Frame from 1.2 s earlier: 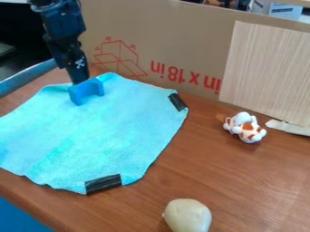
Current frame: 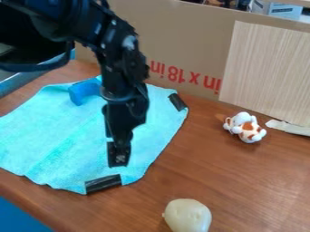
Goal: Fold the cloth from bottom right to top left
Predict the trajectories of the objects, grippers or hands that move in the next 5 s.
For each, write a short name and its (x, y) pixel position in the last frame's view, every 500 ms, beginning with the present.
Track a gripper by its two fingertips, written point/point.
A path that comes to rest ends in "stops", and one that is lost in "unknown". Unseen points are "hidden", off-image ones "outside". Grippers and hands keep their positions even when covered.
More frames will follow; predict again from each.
turquoise cloth with black tape: (91, 132) (91, 132) (91, 132) (91, 132) (91, 131) (91, 131) (93, 144) (95, 151) (93, 148) (91, 141) (90, 131)
blue arch block: (86, 91) (86, 91) (86, 91) (86, 91) hidden hidden hidden hidden hidden (97, 108) hidden
black robot gripper: (119, 166)/(115, 159) (119, 201)/(111, 194) (109, 212)/(100, 203) (107, 205)/(100, 190) (106, 201)/(99, 180) (103, 204)/(98, 180) (99, 223)/(96, 200) (91, 221)/(91, 201) (82, 186)/(83, 173) (76, 132)/(76, 126) (74, 104)/(74, 100)

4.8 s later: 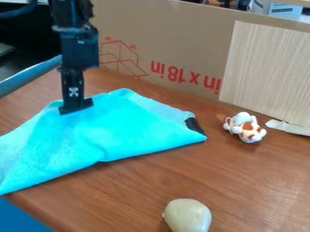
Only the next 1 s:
turquoise cloth with black tape: (91, 134) (90, 126) (90, 117)
black robot gripper: (74, 110)/(74, 106) (75, 95)/(74, 91) (75, 80)/(74, 77)

